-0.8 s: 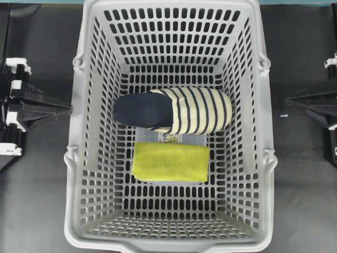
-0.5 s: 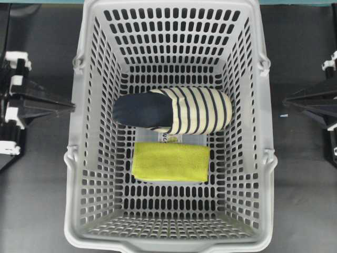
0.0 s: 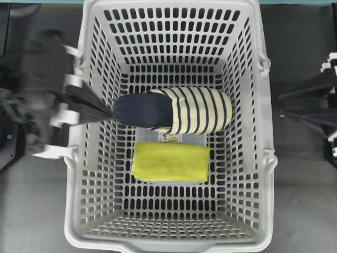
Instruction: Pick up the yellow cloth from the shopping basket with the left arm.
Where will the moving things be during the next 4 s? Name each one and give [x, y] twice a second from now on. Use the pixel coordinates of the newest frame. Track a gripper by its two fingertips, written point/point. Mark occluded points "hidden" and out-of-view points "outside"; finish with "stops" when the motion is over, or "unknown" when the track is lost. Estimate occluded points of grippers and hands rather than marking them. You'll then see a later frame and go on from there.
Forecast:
yellow cloth: [171, 162] [171, 162] [170, 162] [170, 161] [177, 153] [174, 141] [173, 138] stops
robot's left gripper: [123, 112]/[123, 116] [178, 122]/[174, 164] [186, 141]/[181, 176] [182, 156]/[180, 165] [196, 147]/[195, 156] [189, 128]/[188, 139] stops
robot's right gripper: [291, 129]/[288, 103] [293, 137]/[289, 94] [295, 135]/[291, 92] [295, 134]/[291, 92] [297, 134]/[293, 91] stops

